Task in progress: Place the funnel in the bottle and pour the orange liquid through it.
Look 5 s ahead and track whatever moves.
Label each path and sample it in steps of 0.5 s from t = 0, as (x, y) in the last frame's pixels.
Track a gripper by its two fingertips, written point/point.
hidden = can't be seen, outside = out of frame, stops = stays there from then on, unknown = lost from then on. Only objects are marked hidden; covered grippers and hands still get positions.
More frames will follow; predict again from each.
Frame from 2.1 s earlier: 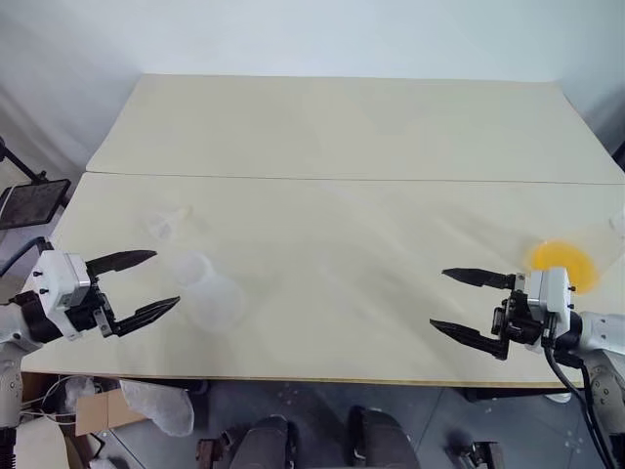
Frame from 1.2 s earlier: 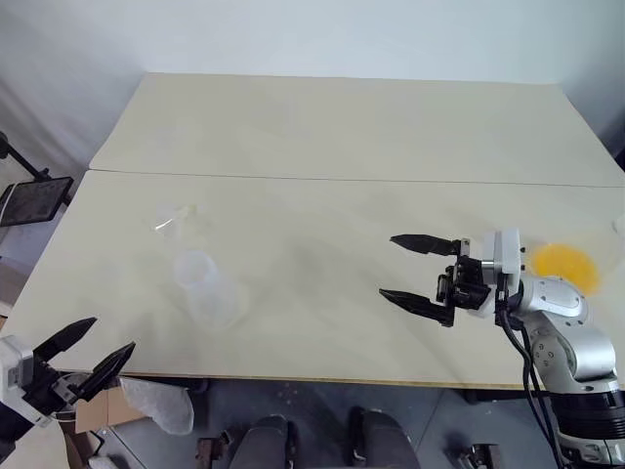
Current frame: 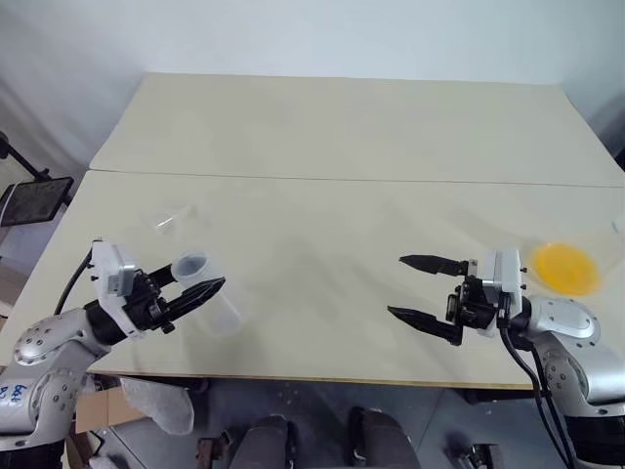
translucent plastic conical bottle: (211, 294) (336, 222) (381, 247) stops
clear funnel: (169, 221) (181, 216) (188, 216) (216, 215) (220, 208) (224, 206) (221, 208) (210, 213) (192, 212) (169, 212) (176, 219)
left gripper: (198, 260)/(226, 279) (334, 189)/(355, 215) (393, 210)/(405, 245) (373, 211)/(383, 254) (271, 226)/(286, 260) (137, 280)/(174, 297) (134, 284)/(176, 296) (203, 224)/(238, 236) (213, 219)/(249, 230) (179, 225)/(218, 232) (155, 216)/(196, 219)
right gripper: (398, 259)/(387, 308) (455, 278)/(426, 320) (490, 295)/(445, 328) (516, 283)/(461, 309) (560, 279)/(497, 298) (443, 241)/(412, 288) (420, 229)/(398, 278) (439, 227)/(408, 272) (447, 238)/(415, 281) (454, 248)/(422, 290) (452, 246)/(420, 289)

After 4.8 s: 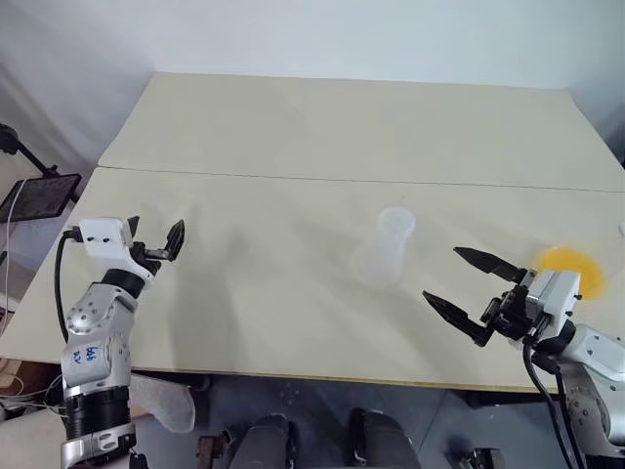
clear funnel: (172, 218) (183, 222) (196, 221) (231, 193) (358, 170) (374, 183) (389, 196) (401, 207) (402, 212) stops
left gripper: (139, 216)/(183, 219) (180, 215)/(217, 219) (193, 214)/(198, 213) (223, 191)/(228, 193) (347, 172)/(349, 178) (370, 176)/(362, 200) (393, 179)/(375, 223) (407, 181)/(384, 239) (365, 184)/(355, 237) (264, 193)/(275, 230) (269, 209)/(280, 247)
right gripper: (453, 248)/(422, 291) (449, 243)/(417, 285) (449, 241)/(416, 283) (457, 247)/(424, 292) (464, 242)/(427, 285) (468, 245)/(427, 286) (471, 248)/(428, 286) (487, 255)/(440, 288) (535, 262)/(476, 288) outside (623, 259)/(623, 268)

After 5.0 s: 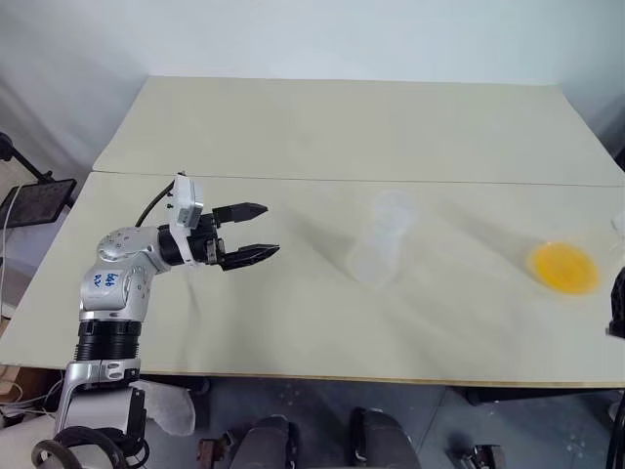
clear glass conical flask: (582, 254) (582, 254) (587, 254) (542, 224) (496, 195) (488, 177) (493, 167) (498, 157) (500, 154) (503, 150) (505, 147)
left gripper: (269, 209)/(280, 247) (270, 217)/(283, 255) (270, 213)/(284, 252) (271, 211)/(287, 251) (273, 209)/(290, 249) (282, 212)/(298, 253) (292, 216)/(307, 257) (302, 219)/(317, 261) (307, 221)/(321, 263) stops
right gripper: (623, 259)/(623, 268) (623, 202)/(623, 208) (623, 195)/(621, 201) (572, 168)/(549, 183) (519, 140)/(476, 164) (489, 137)/(449, 169) (468, 146)/(438, 184) (448, 155)/(427, 199) (443, 159)/(426, 204) stops

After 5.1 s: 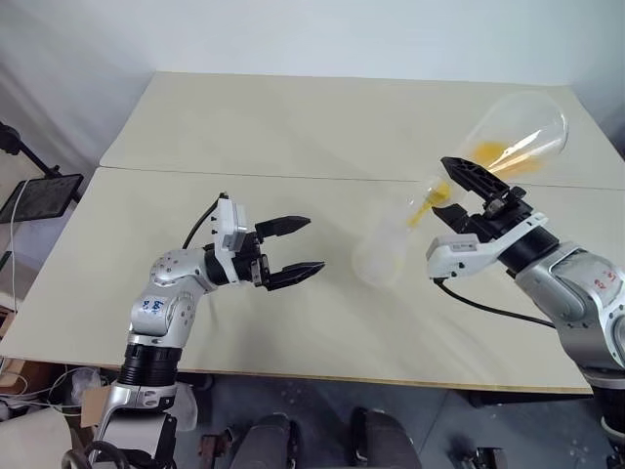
clear glass conical flask: (505, 145) (506, 142) (504, 142) (502, 139) (504, 135) (506, 129) (506, 125) (495, 127) (498, 124) (497, 124) (492, 127)
right gripper: (440, 159)/(431, 206) (439, 159)/(433, 205) (436, 161)/(431, 207) (434, 161)/(430, 206) (434, 158)/(431, 203) (435, 154)/(432, 200) (433, 152)/(430, 198) (425, 156)/(425, 202) stops

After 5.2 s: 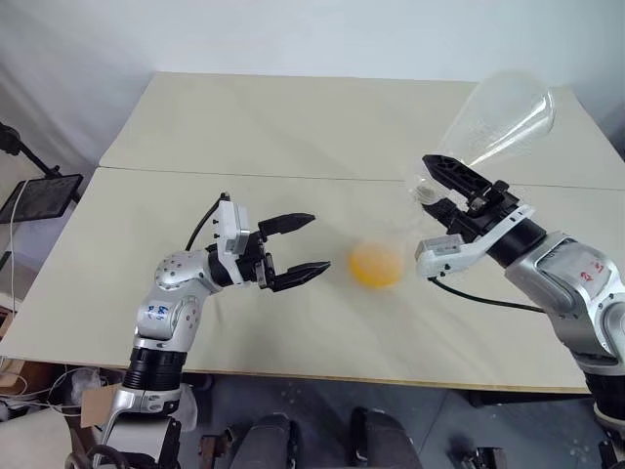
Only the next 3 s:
clear glass conical flask: (490, 128) (503, 139) (555, 177) (581, 238) (583, 247) stops
left gripper: (315, 217)/(331, 263) (315, 217)/(329, 262) (317, 214)/(331, 260) (318, 212)/(332, 258) (316, 210)/(330, 256) (304, 216)/(318, 261) (281, 234)/(295, 276)
right gripper: (422, 157)/(421, 203) (445, 149)/(433, 199) (542, 146)/(514, 175) (623, 177)/(603, 180) (623, 190)/(613, 195) (612, 192)/(596, 206) (578, 187)/(524, 223)

